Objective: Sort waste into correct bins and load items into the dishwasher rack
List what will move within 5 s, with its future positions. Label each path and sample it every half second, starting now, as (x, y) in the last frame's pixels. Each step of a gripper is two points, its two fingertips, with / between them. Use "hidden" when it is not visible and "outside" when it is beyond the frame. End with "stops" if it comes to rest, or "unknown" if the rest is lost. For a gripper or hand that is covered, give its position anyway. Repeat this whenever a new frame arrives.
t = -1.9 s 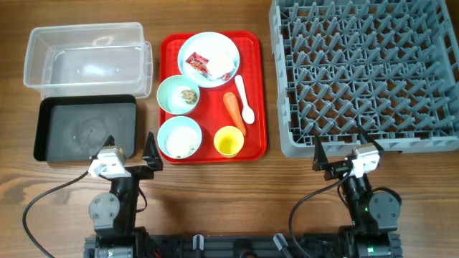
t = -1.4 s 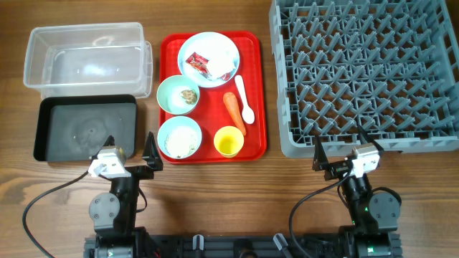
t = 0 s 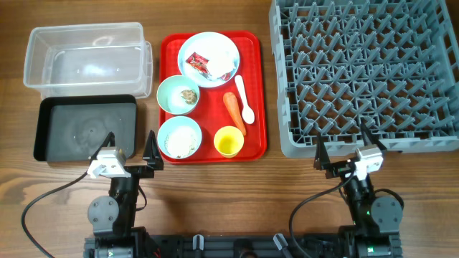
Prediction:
robot's left gripper: (113, 133)/(150, 131) (104, 124)/(145, 123) (98, 94)/(140, 91) (105, 72)/(145, 67) (128, 68)/(165, 64) (157, 67)/(190, 69) (185, 82)/(201, 83) (191, 85)/(202, 85) (192, 87)/(200, 87) (194, 94)/(199, 94) (198, 95)/(198, 95)
robot's right gripper: (318, 134)/(359, 126) (318, 134)/(361, 124) (323, 126)/(369, 113) (313, 101)/(355, 86) (296, 91)/(330, 75) (289, 94)/(318, 79) (288, 95)/(317, 82) (289, 99)/(316, 87) stops

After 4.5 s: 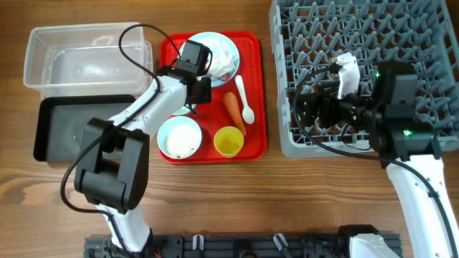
green bowl: (178, 95) (177, 95) (174, 92) (160, 95) (120, 111) (84, 119) (71, 118) (77, 103) (126, 75) (172, 81) (177, 94)
brown food lump: hidden hidden hidden hidden (136, 113) hidden hidden (52, 153) stops
robot's left gripper: (193, 93)/(199, 93) (198, 95)/(198, 95) (196, 92)/(196, 92) (185, 83)/(186, 83) (123, 99)/(123, 99) (84, 104)/(84, 104) (51, 106)/(51, 106) (57, 99)/(57, 99) (144, 61)/(144, 61) (194, 80)/(194, 80) (195, 96)/(202, 98)

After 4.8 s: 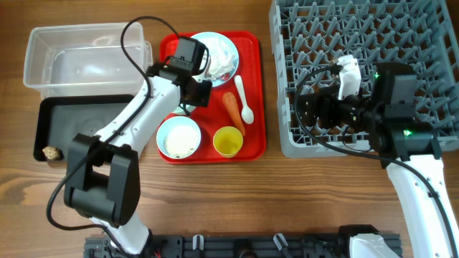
light blue bowl: (179, 138) (179, 138) (179, 138) (179, 138) (178, 138) (177, 135) (155, 129) (132, 123) (111, 117) (93, 110) (103, 112)
white rice: (180, 141) (180, 141) (180, 141) (180, 141) (179, 143) (179, 140) (154, 135) (129, 131) (106, 126) (88, 121) (88, 124)
robot's left gripper: (198, 95)/(199, 95) (189, 96)/(204, 100) (185, 112)/(201, 109) (188, 129)/(200, 126) (198, 131)/(199, 130) (199, 132)/(199, 132) (199, 116)/(200, 116) (148, 108)/(148, 108) (105, 104)/(105, 104) (82, 97)/(82, 97) (88, 97)/(88, 97)

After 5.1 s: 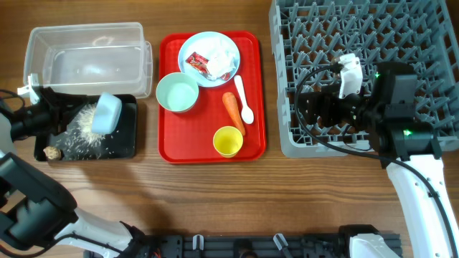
light blue bowl: (106, 113) (105, 114) (105, 114) (106, 118) (107, 124) (108, 130) (108, 130) (108, 129) (107, 129) (106, 131) (113, 131)
white rice: (88, 125) (88, 130) (88, 130) (94, 131) (101, 131) (109, 131) (109, 131) (109, 132) (109, 132) (109, 135) (113, 132)
robot's left gripper: (89, 98)/(89, 98) (89, 98)/(89, 97) (94, 100)/(106, 90) (106, 108)/(120, 101) (119, 107)/(131, 101) (122, 112)/(134, 107) (114, 116)/(126, 109) (123, 119)/(131, 115) (126, 115)/(126, 115) (128, 122)/(128, 122) (129, 117)/(129, 117)

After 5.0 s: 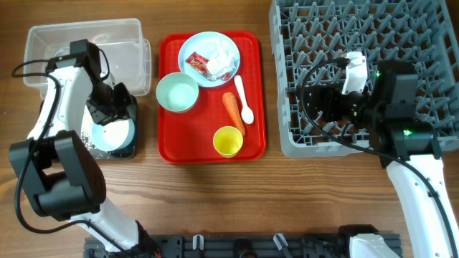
light blue bowl: (113, 131) (107, 120) (116, 116) (116, 116) (116, 117) (116, 117) (112, 116) (108, 115) (105, 115) (102, 115) (101, 119)
white rice: (113, 132) (98, 129) (105, 125) (106, 126) (107, 125) (107, 125) (106, 126) (104, 126) (103, 126) (101, 126) (100, 130)
robot's left gripper: (129, 117)/(129, 117) (104, 107)/(104, 107) (81, 97)/(81, 97) (117, 103)/(129, 97) (112, 111)/(124, 106) (118, 122)/(138, 116) (115, 127)/(137, 124) (113, 121)/(131, 119) (112, 116)/(128, 115) (120, 118)/(125, 118) (123, 119)/(123, 119)

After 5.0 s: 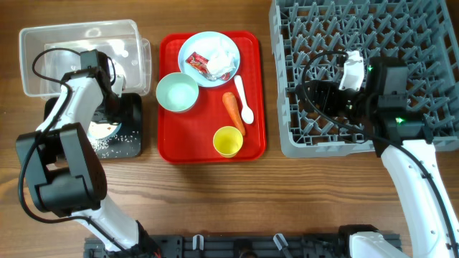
light blue bowl: (101, 119) (101, 123) (100, 120) (103, 113) (95, 106) (95, 99) (86, 102) (82, 100) (130, 81) (172, 107) (182, 124)
robot's left gripper: (123, 119)/(123, 119) (122, 122)/(122, 122) (121, 115)/(121, 115) (108, 98)/(108, 98) (92, 98)/(92, 98) (91, 91)/(91, 91) (75, 93)/(75, 93) (74, 92)/(74, 92) (119, 72)/(119, 72) (200, 110)/(200, 110) (205, 129)/(205, 129)

